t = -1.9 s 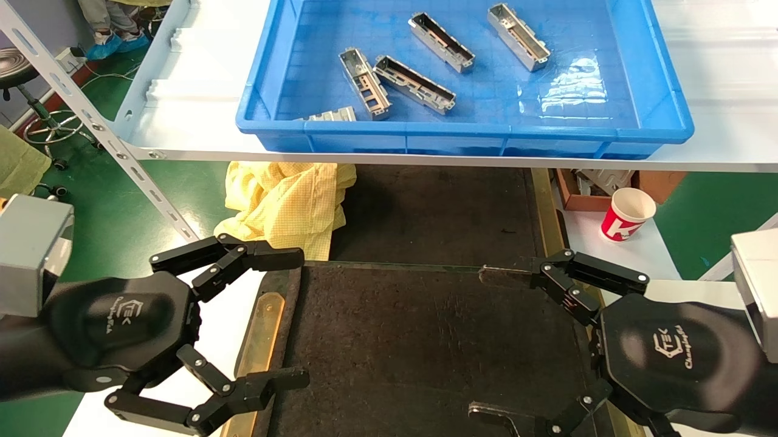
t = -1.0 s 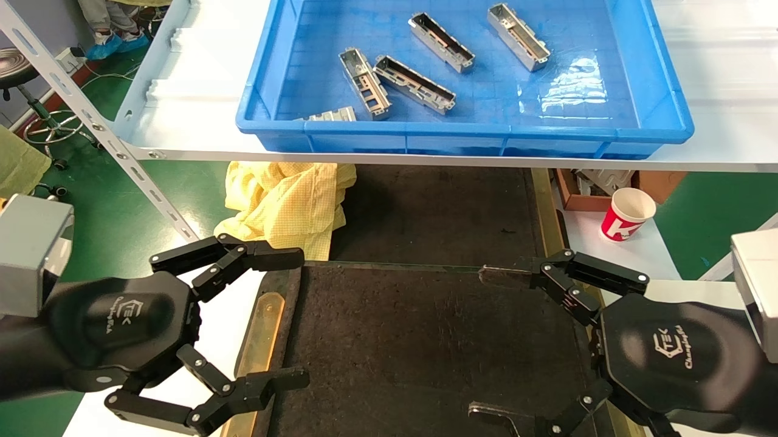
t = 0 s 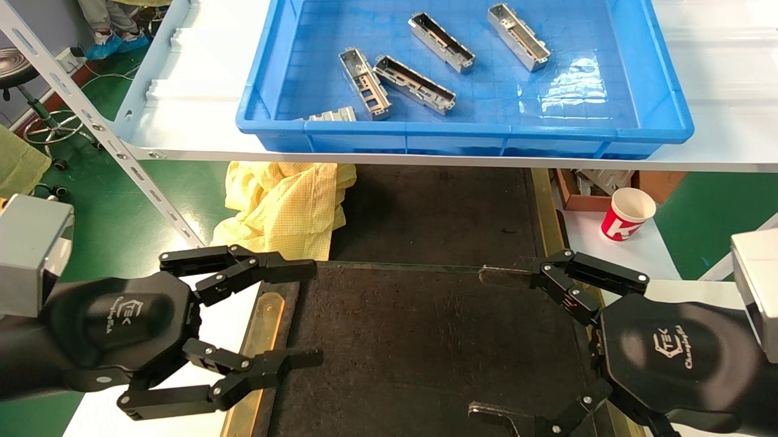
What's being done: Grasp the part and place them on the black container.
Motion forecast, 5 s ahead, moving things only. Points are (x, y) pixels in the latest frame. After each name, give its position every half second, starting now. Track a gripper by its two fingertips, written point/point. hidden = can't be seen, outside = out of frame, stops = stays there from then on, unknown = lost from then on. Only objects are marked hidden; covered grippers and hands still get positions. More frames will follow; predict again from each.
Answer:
left gripper: (315, 268)/(321, 357) (326, 291)/(328, 328) (326, 298)/(327, 319) stops
right gripper: (480, 276)/(469, 412) (480, 276)/(469, 412) (493, 220)/(475, 340) (506, 153)/(478, 251) (518, 69)/(477, 136) (527, 2)/(475, 43) (545, 15)/(493, 50) (558, 24)/(506, 54) (550, 27)/(510, 47) (535, 30)/(508, 43) (529, 13)/(509, 20)

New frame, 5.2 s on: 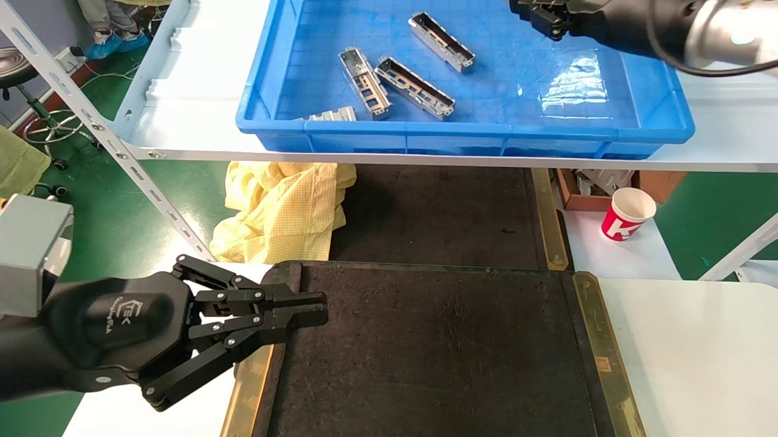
silver metal part: hidden (501, 29) (485, 112) (448, 198) (397, 268) (349, 293) (348, 296) (336, 315) stops
left gripper: (326, 300)/(327, 317) (322, 282)/(327, 337) (311, 264)/(317, 364) (303, 257)/(308, 378) stops
right gripper: (529, 0)/(511, 5) (517, 27)/(501, 51) (500, 107)/(486, 131) (456, 187)/(445, 215) (400, 259)/(394, 284) (348, 283)/(343, 305) (346, 288)/(342, 308) (337, 305)/(331, 326) (332, 311)/(326, 331) (330, 303)/(324, 330) (322, 270)/(316, 324)

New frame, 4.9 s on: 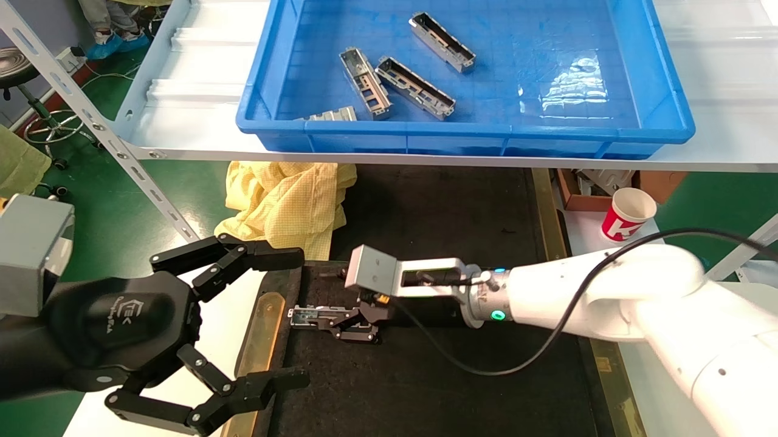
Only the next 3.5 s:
right gripper: (321, 274)/(316, 324) (325, 254)/(316, 322) (344, 243)/(325, 316) (376, 233)/(348, 313) (419, 237)/(395, 331) (442, 249)/(422, 356) (459, 262)/(443, 383) (477, 275)/(465, 410)

